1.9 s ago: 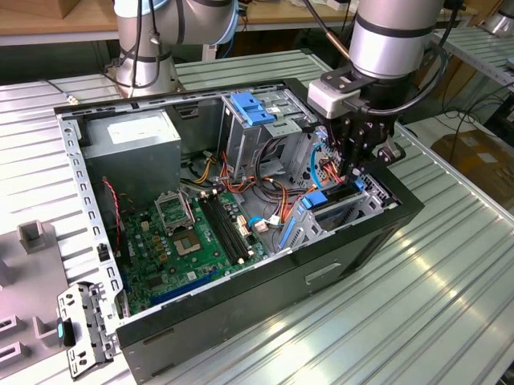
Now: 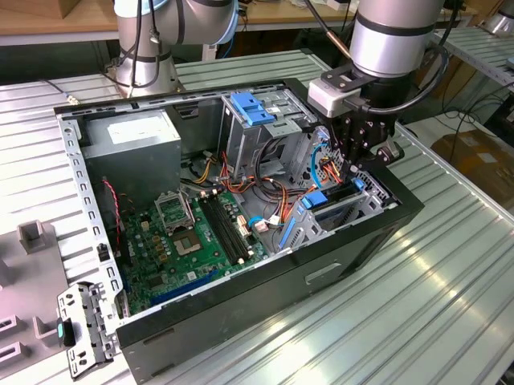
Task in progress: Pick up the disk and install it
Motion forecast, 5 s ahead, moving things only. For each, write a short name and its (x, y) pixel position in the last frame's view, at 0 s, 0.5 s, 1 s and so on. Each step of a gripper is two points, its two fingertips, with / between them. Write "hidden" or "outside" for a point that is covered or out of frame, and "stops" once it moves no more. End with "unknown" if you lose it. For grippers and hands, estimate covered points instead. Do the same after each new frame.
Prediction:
gripper: (350, 174)/(351, 174) (348, 175)/(348, 175) (341, 178)/(341, 178) (339, 176)/(340, 176) (345, 168)/(345, 168) (343, 166)/(344, 166) (345, 162)/(345, 162) (339, 163)/(339, 163) (339, 160)/(340, 160) (339, 155)/(339, 155) (337, 149)/(337, 149)

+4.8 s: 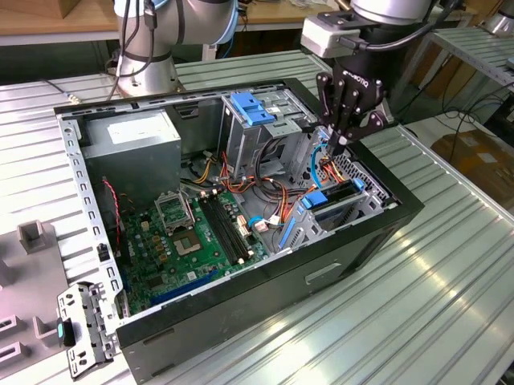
gripper: (338, 151)/(338, 151) (336, 147)/(336, 147) (331, 145)/(332, 145) (333, 140)/(333, 140) (334, 136)/(336, 138) (331, 139)/(336, 145) (329, 145)/(334, 150) (331, 152)/(332, 152) (330, 154)/(336, 159) (333, 158)/(336, 161) (334, 159)/(336, 161)

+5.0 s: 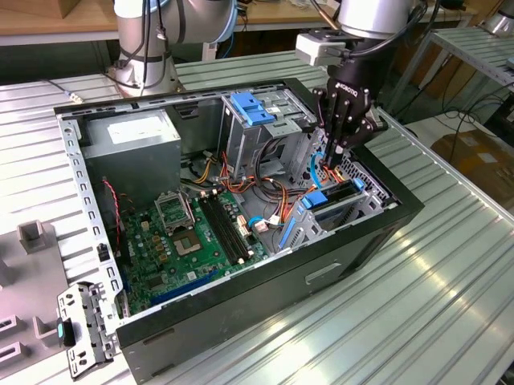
gripper: (334, 159)/(336, 161) (334, 160)/(337, 163) (330, 164)/(332, 166) (328, 168)/(331, 171) (334, 174)/(336, 177) (337, 177)/(339, 180) stops

